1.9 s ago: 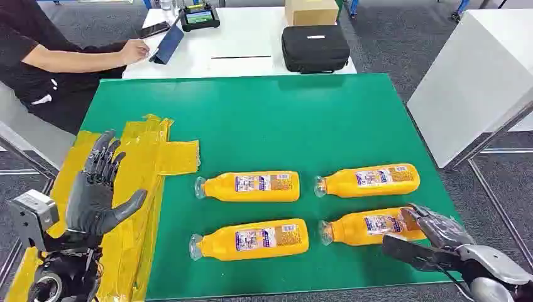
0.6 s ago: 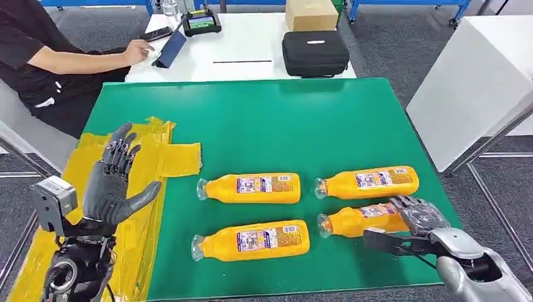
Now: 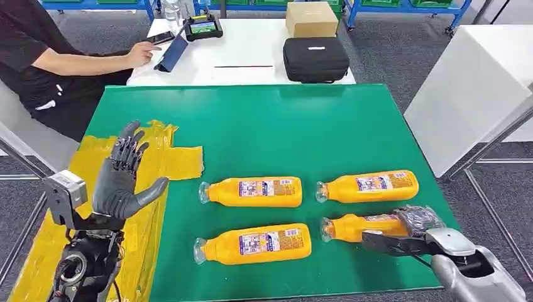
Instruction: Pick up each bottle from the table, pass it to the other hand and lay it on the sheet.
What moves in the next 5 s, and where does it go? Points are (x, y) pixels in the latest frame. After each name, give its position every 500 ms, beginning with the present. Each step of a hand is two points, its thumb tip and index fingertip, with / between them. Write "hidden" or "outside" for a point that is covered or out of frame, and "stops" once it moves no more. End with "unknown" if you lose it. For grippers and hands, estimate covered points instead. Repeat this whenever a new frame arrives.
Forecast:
orange juice bottle: (375, 228) (373, 238) (403, 214) (371, 175) (340, 137) (286, 117) (218, 109) (200, 111) (189, 114) (197, 109) (192, 100)
left robot hand: (166, 179)/(138, 122) (166, 180)/(138, 123) (136, 191)/(107, 137) (144, 183)/(120, 127) (153, 175)/(134, 117) (154, 158)/(131, 107) (149, 135)/(117, 97) (149, 133)/(115, 94) (170, 134)/(146, 98) (196, 128)/(173, 92) (207, 119)/(188, 78)
right robot hand: (379, 244)/(394, 211) (386, 254)/(397, 224) (411, 247)/(425, 207) (377, 213)/(395, 174) (344, 178)/(366, 142) (298, 161)/(319, 123) (242, 155)/(261, 115) (231, 154)/(250, 114) (227, 154)/(236, 112) (227, 153)/(236, 112) (220, 150)/(232, 109)
human hand: (150, 45)/(162, 49) (162, 37)/(172, 29) (148, 43)/(159, 41) (148, 44)/(159, 43) (147, 45)/(159, 46) (147, 45)/(159, 47) (147, 45)/(159, 48) (147, 44)/(160, 44) (155, 39)/(167, 34) (150, 40)/(162, 37) (155, 38)/(167, 33)

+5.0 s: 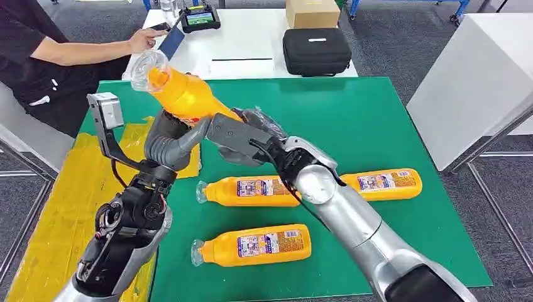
orange juice bottle: (192, 100) (185, 114) (183, 123) (181, 132) (145, 143) (111, 163) (107, 190) (105, 212) (114, 211) (120, 208) (121, 203)
left robot hand: (207, 119)/(188, 78) (206, 123)/(187, 80) (205, 132)/(191, 98) (204, 139)/(191, 111) (170, 148)/(148, 122) (139, 167)/(112, 140) (136, 196)/(117, 166) (139, 219)/(127, 186) (165, 219)/(154, 179) (169, 211)/(167, 167) (141, 191)/(158, 147)
right robot hand: (220, 150)/(232, 109) (218, 165)/(227, 121) (215, 174)/(223, 130) (212, 180)/(219, 137) (246, 186)/(253, 139) (283, 194)/(286, 144) (297, 204)/(289, 155) (306, 218)/(290, 170) (293, 246)/(283, 205) (284, 260)/(281, 221) (281, 252)/(288, 209)
human hand: (155, 38)/(167, 33) (150, 39)/(161, 36) (147, 39)/(156, 43) (145, 40)/(152, 48) (145, 40)/(153, 48) (145, 40)/(153, 48) (145, 40)/(153, 48) (145, 40)/(153, 48) (145, 40)/(153, 48) (137, 61)/(145, 69) (116, 113)/(126, 121)

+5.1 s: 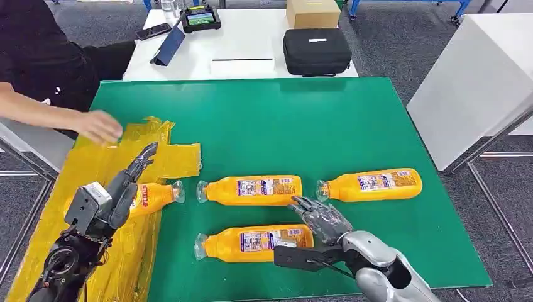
orange juice bottle: (122, 202) (119, 194) (130, 115) (150, 58) stops
orange juice bottle: (256, 244) (256, 245) (256, 243) (261, 250) (265, 252) (274, 225) (287, 179) (300, 133) (278, 113) (220, 118) (180, 138)
left robot hand: (136, 187)/(157, 143) (135, 184)/(160, 138) (136, 179)/(162, 134) (136, 178)/(161, 133) (135, 175)/(160, 131) (139, 175)/(157, 130) (146, 176)/(153, 129) (154, 178)/(149, 129) (167, 175)/(158, 121) (183, 161)/(176, 106) (193, 145)/(184, 94)
right robot hand: (281, 250)/(289, 206) (257, 242)/(258, 197) (247, 260)/(247, 214) (263, 272)/(272, 227) (267, 272)/(279, 229) (273, 253)/(291, 212) (282, 221)/(307, 181) (291, 190)/(322, 151) (276, 172)/(303, 130) (239, 169)/(251, 123) (208, 174)/(213, 133)
human hand: (112, 123)/(122, 132) (99, 178)/(67, 204) (107, 119)/(107, 145) (145, 78)/(165, 95) (135, 70)/(146, 78) (131, 67)/(139, 72) stops

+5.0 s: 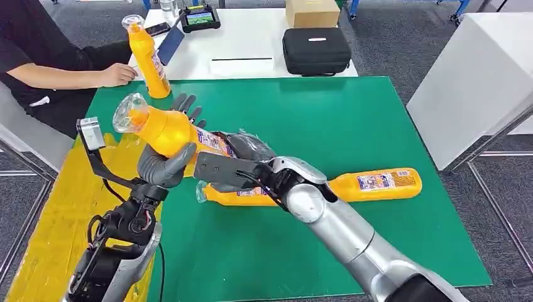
orange juice bottle: (180, 138) (183, 136) (183, 136) (182, 137) (158, 142) (117, 162) (126, 185) (142, 192) (157, 196) (162, 197) (163, 196)
left robot hand: (193, 145)/(184, 94) (199, 142)/(189, 93) (199, 139)/(191, 108) (199, 141)/(191, 109) (183, 147)/(166, 116) (146, 167)/(134, 136) (153, 188)/(148, 158) (163, 188)/(157, 155) (167, 181)/(161, 153) (163, 167)/(172, 146) (171, 163)/(173, 135)
right robot hand: (208, 174)/(213, 133) (208, 174)/(215, 133) (207, 174)/(215, 132) (207, 175)/(215, 133) (231, 183)/(243, 147) (259, 184)/(272, 148) (262, 192)/(275, 156) (257, 205)/(272, 168) (256, 210)/(271, 174) (259, 205)/(273, 169) (266, 216)/(278, 179)
human hand: (130, 68)/(137, 74) (130, 67)/(137, 73) (130, 67)/(137, 73) (130, 67)/(137, 73) (131, 67)/(139, 73) (131, 67)/(138, 73) (131, 67)/(138, 73) (131, 67)/(138, 73) (131, 67)/(138, 73) (131, 67)/(138, 73) (127, 123)/(136, 131)

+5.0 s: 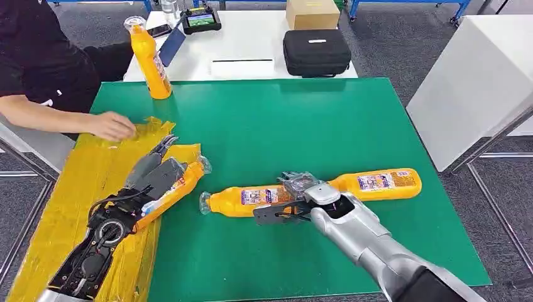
orange juice bottle: (163, 196) (159, 191) (144, 158) (134, 110) (136, 92) (137, 82) stops
orange juice bottle: (254, 200) (257, 203) (253, 183) (242, 150) (235, 140) (218, 131) (189, 130) (166, 138) (163, 140) (161, 145) (148, 146)
left robot hand: (171, 163)/(173, 135) (172, 158)/(172, 132) (157, 153)/(163, 132) (146, 153)/(159, 129) (160, 160)/(162, 124) (176, 162)/(164, 117) (189, 157)/(168, 109) (192, 152)/(174, 100) (193, 150)/(176, 100) (191, 154)/(173, 120) (180, 151)/(159, 123)
right robot hand: (266, 216)/(278, 179) (269, 217)/(283, 182) (275, 206)/(287, 168) (277, 189)/(284, 142) (267, 187)/(279, 138) (252, 183)/(265, 133) (229, 181)/(240, 133) (207, 187)/(217, 142) (201, 189)/(212, 145) (199, 196)/(209, 149) (217, 202)/(225, 155)
human hand: (127, 123)/(136, 131) (136, 160)/(126, 182) (125, 148)/(119, 169) (116, 112)/(122, 128) (116, 88)/(122, 99) (116, 73)/(122, 81) stops

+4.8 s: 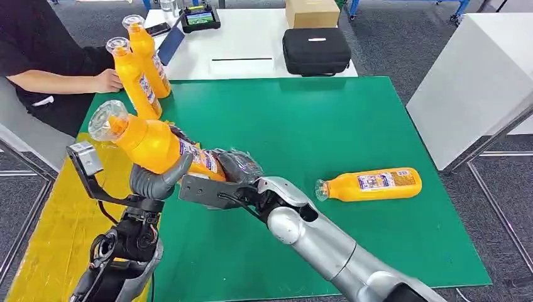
orange juice bottle: (160, 147) (131, 144) (101, 162) (120, 193) (130, 206) (134, 207) (138, 207) (130, 175) (115, 120) (100, 65) (108, 58)
left robot hand: (190, 155)/(172, 126) (164, 145)/(140, 118) (104, 179)/(100, 136) (131, 209)/(132, 171) (132, 210)/(136, 172) (116, 193)/(120, 149) (100, 175)/(105, 127) (96, 166)/(101, 114) (100, 161)/(106, 107) (103, 156)/(112, 101) (103, 155)/(113, 99)
right robot hand: (198, 199)/(209, 151) (244, 206)/(249, 160) (325, 169)/(335, 134) (359, 170)/(363, 132) (390, 177)/(394, 138) (418, 189)/(425, 149) (445, 201)/(456, 160) (445, 203)/(457, 164) (427, 198)/(438, 162) (408, 194)/(418, 161) (394, 201)/(401, 166)
human hand: (116, 73)/(122, 82) (118, 73)/(125, 81) (117, 73)/(124, 81) (117, 73)/(124, 81) (117, 94)/(119, 104) (118, 130)/(112, 142) (119, 165)/(104, 181) (115, 157)/(104, 174) (107, 120)/(107, 136) (100, 83)/(110, 98) (104, 92)/(110, 109)

